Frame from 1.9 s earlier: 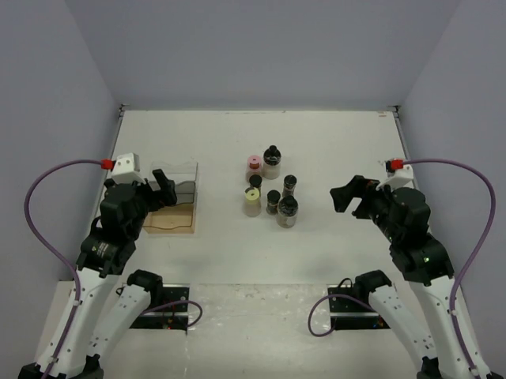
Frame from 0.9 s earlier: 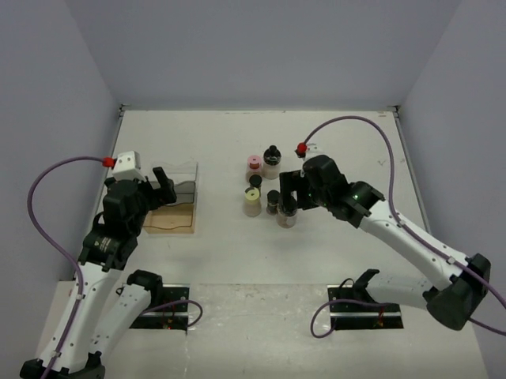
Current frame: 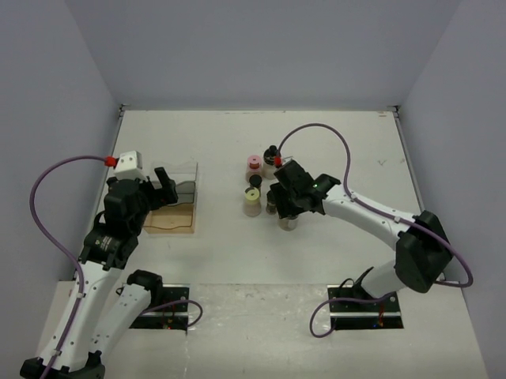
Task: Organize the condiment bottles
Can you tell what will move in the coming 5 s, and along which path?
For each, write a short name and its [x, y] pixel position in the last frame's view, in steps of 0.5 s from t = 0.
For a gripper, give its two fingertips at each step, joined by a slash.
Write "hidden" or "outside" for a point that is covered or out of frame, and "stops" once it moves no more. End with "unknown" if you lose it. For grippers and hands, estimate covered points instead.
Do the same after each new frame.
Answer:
black-capped jar of brown spice: [289, 214] [244, 183] [194, 162] [182, 154] [186, 164] [187, 168] [179, 170] stops
robot's left gripper: [142, 187]/[173, 182] [125, 191]/[155, 180] [97, 204]/[125, 184] [99, 204]/[127, 183] [100, 203]/[128, 183] [100, 203]/[128, 183] [101, 203]/[129, 183] [137, 179]/[166, 169] [257, 148]/[283, 156] [265, 147]/[289, 157] [269, 153]/[282, 158]
robot's right gripper: [282, 212]/[300, 206] [255, 183]/[271, 175] [193, 160]/[207, 153] [180, 154]/[194, 146] [184, 166]/[197, 157] [185, 170]/[197, 160] [181, 173]/[198, 158] [233, 157]/[262, 141] [315, 203]/[346, 202] [329, 212]/[359, 212] [323, 214]/[353, 213]

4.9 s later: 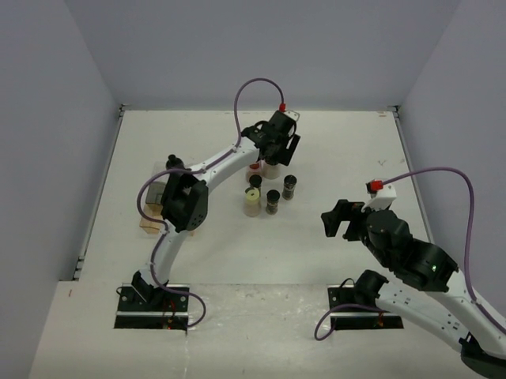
black-capped jar of brown spice: [176, 171] [176, 171] [176, 171] [176, 171] [176, 171] [174, 171] [170, 171] [166, 171] stops
black-capped jar of white powder: [271, 163] [275, 163] [244, 164] [212, 166] [191, 167] [188, 165] [185, 164] [185, 167] stops
robot's left gripper: [266, 151]/[285, 159] [270, 150]/[284, 156] [237, 115]/[254, 117] [189, 156]/[206, 154] [178, 159]/[195, 155] [174, 157]/[190, 153] [172, 154]/[188, 149] [168, 159]/[184, 155] [167, 164]/[191, 157] [189, 145]/[217, 141] [247, 154]/[272, 161]
robot's right gripper: [323, 214]/[353, 213] [323, 214]/[352, 213] [320, 215]/[350, 213] [316, 215]/[346, 213] [313, 217]/[343, 214] [311, 218]/[340, 214] [310, 218]/[339, 214] [308, 220]/[337, 215] stops

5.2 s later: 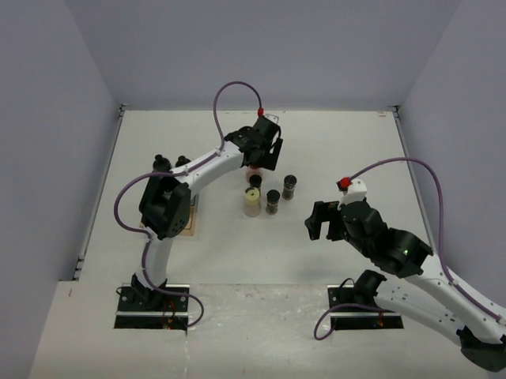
pink-capped bottle: [254, 169] [255, 168] [212, 135] [158, 172] [157, 188] [161, 194] stops
yellow-capped bottle: [252, 202] [252, 202] [252, 202] [252, 202] [252, 202] [252, 202] [252, 202] [252, 202] [250, 202] [221, 194] [192, 186]
robot's left gripper: [247, 158]/[269, 165] [250, 158]/[262, 161] [203, 128]/[218, 126] [133, 163]/[146, 156] [140, 180]/[152, 173] [146, 190]/[158, 183] [142, 186]/[168, 172] [229, 187]/[256, 193] [240, 187]/[259, 192] [240, 191]/[253, 195] [166, 167]/[180, 163]

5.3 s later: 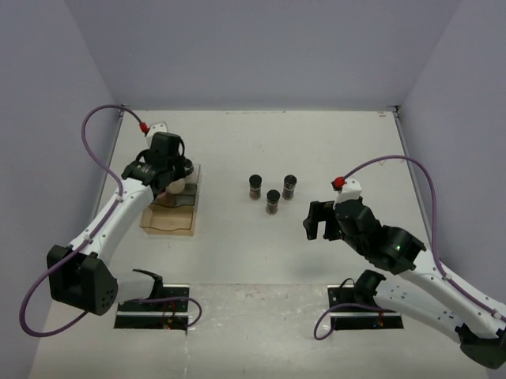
yellow-capped bottle: [174, 182] [178, 191] [181, 195] hidden hidden hidden hidden [182, 195] stops
small black-lidded spice shaker: [255, 187] [255, 187] [255, 187] [255, 187] [255, 187] [253, 187] [227, 176] hidden hidden hidden [155, 216]
robot's left gripper: [163, 174]/[176, 170] [168, 187]/[181, 184] [166, 189]/[188, 183] [222, 174]/[250, 178] [246, 173]/[266, 178] [249, 178]/[258, 180] [230, 167]/[242, 169] [155, 183]/[168, 180] [145, 205]/[156, 200] [145, 214]/[154, 208] [137, 217]/[160, 200]

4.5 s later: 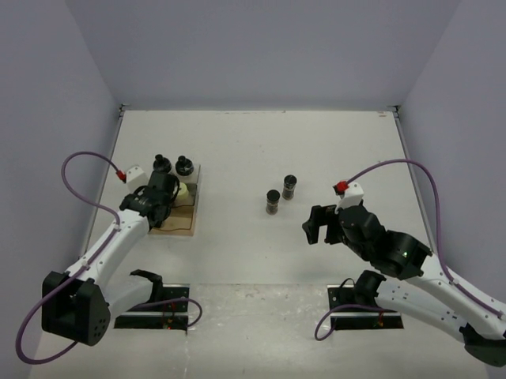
small black-lidded spice shaker: [272, 202] [272, 202] [272, 202] [272, 202] [267, 201] [242, 193] hidden hidden [168, 218] stops
robot's left gripper: [144, 214]/[153, 208] [136, 217]/[160, 200] [192, 174]/[221, 170] [247, 190]/[273, 199] [269, 188]/[284, 194] [261, 189]/[272, 193] [174, 183]/[186, 180] [159, 205]/[170, 200] [159, 210]/[170, 205] [161, 209]/[179, 201] [158, 187]/[177, 178]
robot's right gripper: [304, 225]/[332, 219] [303, 225]/[332, 219] [307, 223]/[336, 219] [333, 214]/[362, 220] [327, 216]/[358, 220] [325, 217]/[355, 220] [322, 217]/[352, 218] [319, 218]/[348, 218] [316, 219]/[345, 218] [313, 220]/[343, 219] [293, 221]/[322, 217]

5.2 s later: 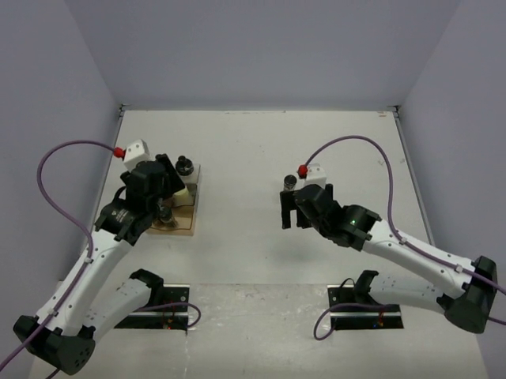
small black-lidded spice shaker: [289, 187] [289, 187] [287, 187] [236, 198] [196, 204] [178, 208] [181, 212] stops
robot's left gripper: [153, 184]/[176, 174] [128, 179]/[161, 171] [121, 194]/[153, 187] [119, 198]/[150, 187] [102, 207]/[130, 190] [100, 208]/[127, 191] [102, 207]/[130, 189] [102, 207]/[130, 189] [102, 207]/[130, 189] [99, 205]/[128, 185] [109, 196]/[139, 182]
robot's right gripper: [283, 213]/[313, 207] [276, 184]/[302, 180] [282, 183]/[294, 181] [238, 195]/[250, 189] [185, 205]/[194, 196] [174, 208]/[182, 198] [181, 216]/[189, 206] [182, 216]/[190, 207] [175, 218]/[190, 202] [206, 189]/[234, 167] [324, 179]/[362, 178]

